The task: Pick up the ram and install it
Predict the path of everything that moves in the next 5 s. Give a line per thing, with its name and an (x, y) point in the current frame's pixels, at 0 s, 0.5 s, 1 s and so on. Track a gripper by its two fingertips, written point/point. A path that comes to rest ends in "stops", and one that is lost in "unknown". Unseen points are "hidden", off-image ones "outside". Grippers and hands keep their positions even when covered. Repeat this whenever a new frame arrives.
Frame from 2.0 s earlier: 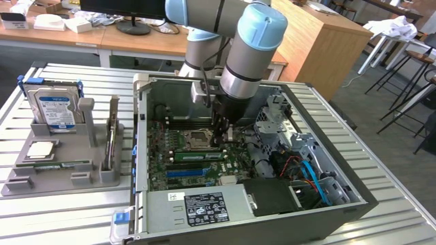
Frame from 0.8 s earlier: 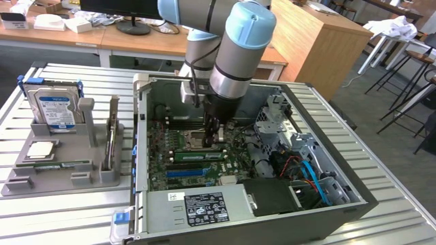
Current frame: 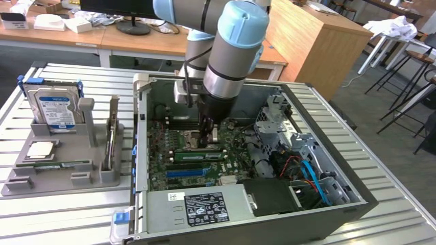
gripper: (201, 146)/(201, 146) (198, 147)/(198, 147) (195, 147)/(195, 147) (193, 147)/(193, 147) stops

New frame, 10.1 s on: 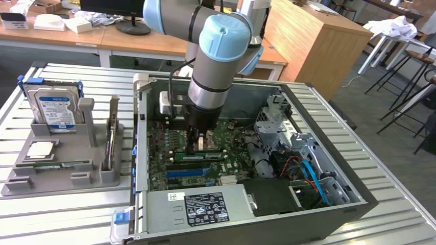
gripper: (189, 154)/(189, 154) (189, 154)/(189, 154) (189, 154)/(189, 154) (189, 155)/(189, 155) (189, 155)/(189, 155) (189, 155)/(189, 155) (189, 155)/(189, 155) (189, 154)/(189, 154) (190, 152)/(190, 152) (190, 149)/(190, 149) (191, 145)/(191, 145)

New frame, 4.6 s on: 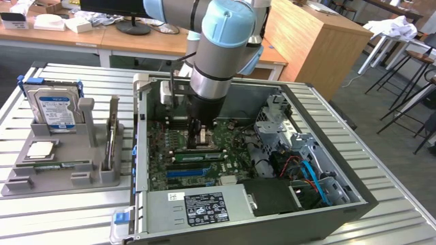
gripper: (191, 148)/(191, 148) (191, 144)/(191, 144) (192, 141)/(192, 141) (193, 138)/(193, 138) (193, 136)/(193, 136) (194, 134)/(194, 134) (194, 132)/(194, 132) (194, 131)/(194, 131) (195, 131)/(195, 131) (197, 131)/(197, 131) (201, 130)/(201, 131)

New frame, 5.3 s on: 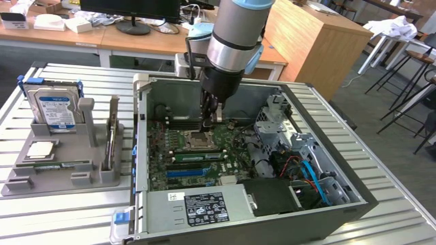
gripper: (204, 130)/(204, 131) (207, 130)/(207, 131) (209, 130)/(209, 131) (210, 130)/(210, 131) (210, 130)/(210, 130) (210, 129)/(210, 129) (211, 126)/(211, 126) stops

